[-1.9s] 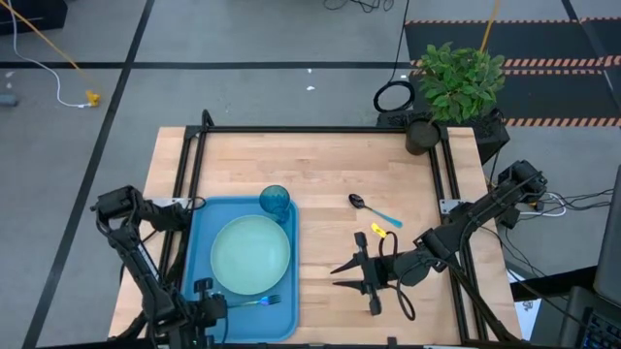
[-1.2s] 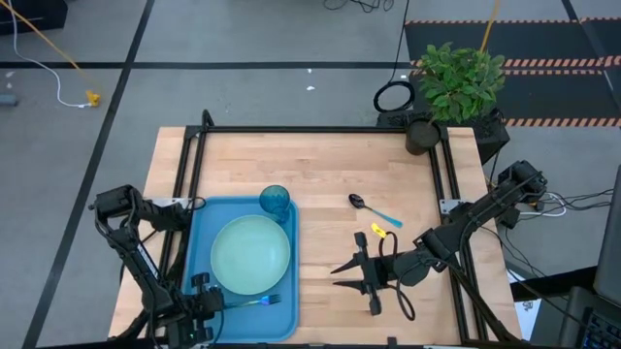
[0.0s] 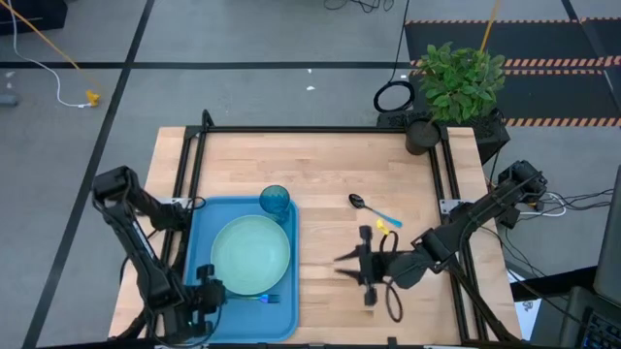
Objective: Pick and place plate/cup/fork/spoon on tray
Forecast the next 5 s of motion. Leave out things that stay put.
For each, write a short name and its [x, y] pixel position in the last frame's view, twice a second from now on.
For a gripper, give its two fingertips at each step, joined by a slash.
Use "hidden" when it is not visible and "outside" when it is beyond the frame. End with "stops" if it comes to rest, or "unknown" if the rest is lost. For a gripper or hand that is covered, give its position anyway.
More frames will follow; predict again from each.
spoon with teal handle: [375, 210] [375, 210] [375, 210] [375, 211] [374, 221] [365, 224] [357, 227] [347, 242] [337, 260] [334, 264] [331, 264]
robot's left gripper: [227, 302]/[227, 303] [255, 291]/[255, 292] [268, 262]/[268, 263] [268, 263]/[268, 263] [268, 262]/[268, 263] [278, 253]/[278, 257] [312, 238]/[314, 254] [336, 246]/[338, 265] [342, 253]/[344, 272] [343, 261]/[344, 268] [344, 269]/[344, 270]
robot's right gripper: [334, 270]/[334, 262] [355, 219]/[358, 212] [361, 210]/[366, 200] [368, 211]/[370, 206] [363, 218]/[363, 217] [352, 220]/[352, 220] [347, 222]/[347, 221] [337, 249]/[337, 249] [323, 265]/[323, 265] stops

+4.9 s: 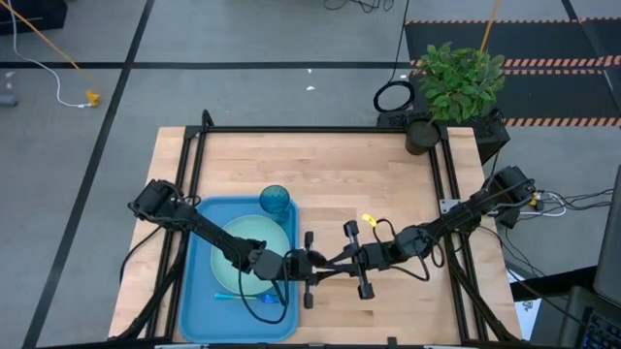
spoon with teal handle: [333, 265] [326, 261] [321, 255] [321, 255] [329, 269] [337, 286] [336, 287] [336, 286] [334, 285] [333, 284] [338, 289]
robot's left gripper: [344, 268]/[344, 270] [341, 267]/[341, 267] [333, 251]/[333, 251] [333, 249]/[333, 250] [329, 272]/[327, 283] [340, 280]/[337, 293] [338, 291]/[335, 297] [336, 294]/[334, 297] [334, 295]/[334, 296] [335, 293]/[334, 295] [337, 296]/[332, 304]
robot's right gripper: [323, 265]/[323, 265] [324, 268]/[323, 261] [324, 256]/[325, 245] [319, 247]/[320, 245] [324, 276]/[324, 276] [332, 291]/[332, 291] [329, 293]/[329, 293] [330, 294]/[330, 294] [331, 295]/[328, 291] [330, 292]/[330, 292] [334, 297]/[334, 296]

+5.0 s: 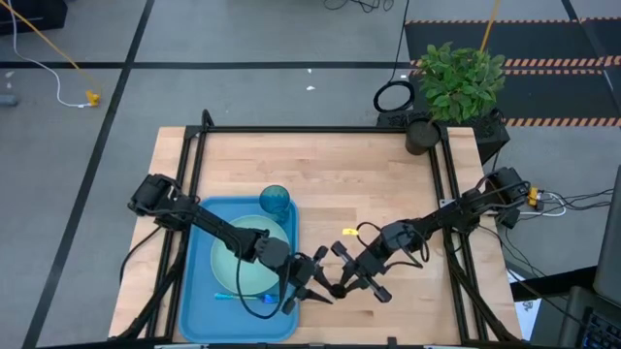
spoon with teal handle: [338, 289] [336, 286] [330, 268] [328, 259] [330, 263] [334, 277] [335, 277] [335, 277] [332, 277] [318, 274] [318, 264]
robot's left gripper: [337, 296]/[332, 304] [336, 297]/[336, 298] [337, 284]/[337, 285] [332, 262]/[332, 262] [333, 272]/[331, 280] [340, 279]/[336, 291] [337, 288]/[336, 289] [337, 289]/[336, 289] [332, 289]/[332, 290] [318, 286]/[318, 287] [323, 263]/[323, 263]
robot's right gripper: [334, 297]/[334, 296] [332, 292]/[332, 292] [328, 283]/[328, 282] [324, 265]/[323, 258] [328, 277]/[328, 276] [332, 288]/[332, 288] [333, 288]/[333, 288] [334, 289]/[333, 288] [336, 290]/[335, 289] [343, 287]/[335, 273] [325, 271]/[322, 257]

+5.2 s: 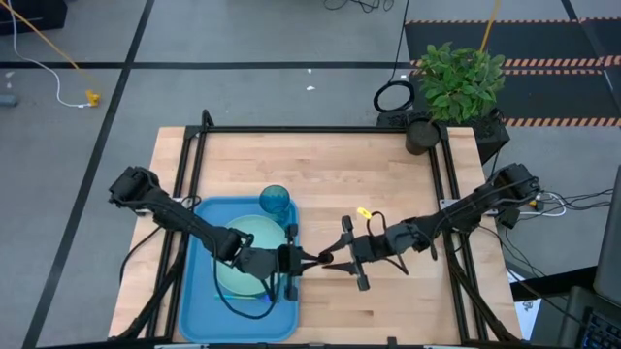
spoon with teal handle: [321, 259] [325, 266] [331, 278] [332, 282] [334, 282] [324, 276] [313, 269] [301, 262] [288, 267] [258, 292] [240, 308]
robot's left gripper: [324, 261]/[324, 261] [326, 269]/[326, 272] [334, 288]/[331, 294] [334, 294]/[332, 297] [333, 295]/[329, 301] [330, 298]/[329, 300] [327, 297]/[327, 297] [306, 265]/[306, 266] [301, 248]/[301, 249] [265, 292]/[265, 293] [241, 314]/[241, 314]
robot's right gripper: [322, 266]/[319, 254] [323, 270]/[323, 270] [330, 284]/[330, 284] [332, 288]/[332, 288] [332, 288]/[332, 288] [332, 288]/[332, 288] [332, 287]/[329, 283] [330, 277]/[326, 268] [320, 255]/[319, 241] stops

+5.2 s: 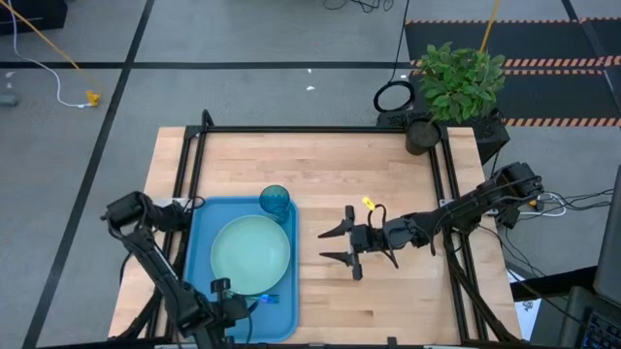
spoon with teal handle: [239, 311] [244, 316] [248, 314] stops
robot's left gripper: [238, 314]/[238, 315] [245, 315]/[245, 316] [252, 313]/[252, 315] [254, 315]/[254, 321] [259, 315]/[258, 316] [259, 310]/[259, 310] [258, 313]/[258, 313] [260, 314]/[260, 314] [274, 270]/[274, 271] [263, 237]/[263, 238] [248, 226]/[248, 226]
robot's right gripper: [319, 252]/[318, 237] [318, 250]/[318, 235] [319, 251]/[318, 236] [319, 253]/[317, 237] [320, 255]/[318, 240] [320, 256]/[318, 241] [320, 256]/[318, 241] [320, 256]/[318, 241] [342, 249]/[341, 245] [353, 232]/[353, 232] [357, 211]/[357, 211]

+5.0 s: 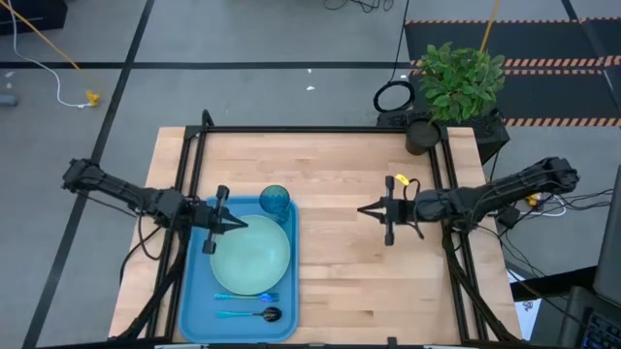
robot's left gripper: [248, 226]/[248, 226] [251, 214]/[251, 214] [251, 215]/[251, 215] [252, 215]/[251, 216] [251, 215]/[251, 215] [251, 215]/[251, 215] [251, 215]/[250, 215] [251, 218]/[251, 218] [250, 224]/[250, 224] [246, 218]/[246, 218] [243, 209]/[243, 209]
robot's right gripper: [357, 211]/[357, 211] [372, 211]/[372, 211] [379, 210]/[379, 210] [386, 206]/[386, 206] [392, 208]/[392, 208] [391, 209]/[391, 209] [389, 203]/[389, 203] stops

